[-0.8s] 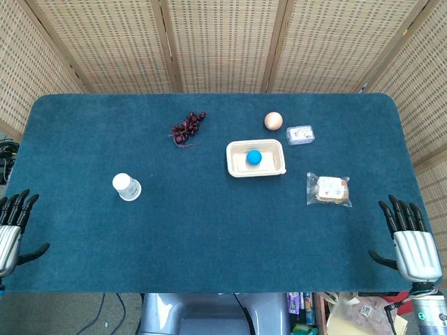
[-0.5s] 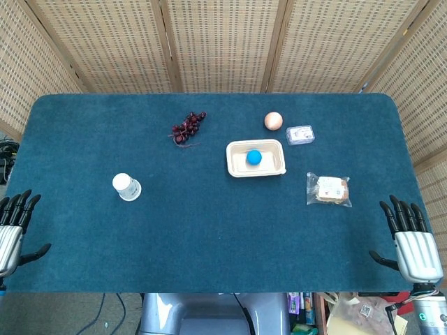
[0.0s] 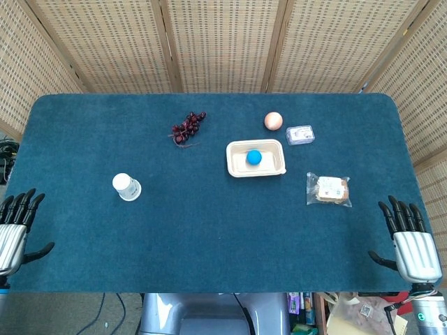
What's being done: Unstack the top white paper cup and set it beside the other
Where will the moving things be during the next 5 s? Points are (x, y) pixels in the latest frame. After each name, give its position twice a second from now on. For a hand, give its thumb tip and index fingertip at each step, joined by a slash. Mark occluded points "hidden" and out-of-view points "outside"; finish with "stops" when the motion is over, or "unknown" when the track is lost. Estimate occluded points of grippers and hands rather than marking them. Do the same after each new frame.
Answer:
left robot hand: (54, 244)/(44, 195) (59, 228)/(54, 177) (68, 212)/(68, 166) (85, 200)/(89, 164) (107, 195)/(112, 163) (110, 195)/(114, 164) (112, 194)/(117, 164) (117, 194)/(121, 165) (119, 194)/(123, 167) stops

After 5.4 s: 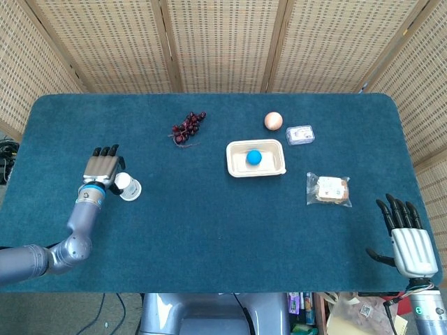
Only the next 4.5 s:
white paper cup: (128, 186) (127, 182) (123, 178) (111, 167) (89, 167) (86, 177) (93, 183) (98, 185) stops
left robot hand: (122, 191)/(124, 169) (122, 187)/(123, 167) (118, 183)/(119, 163) (105, 174)/(106, 152) (82, 174)/(82, 152) (80, 183)/(80, 163) (87, 188)/(88, 169) (93, 190)/(94, 171) (88, 184)/(92, 147) (88, 183)/(89, 141)

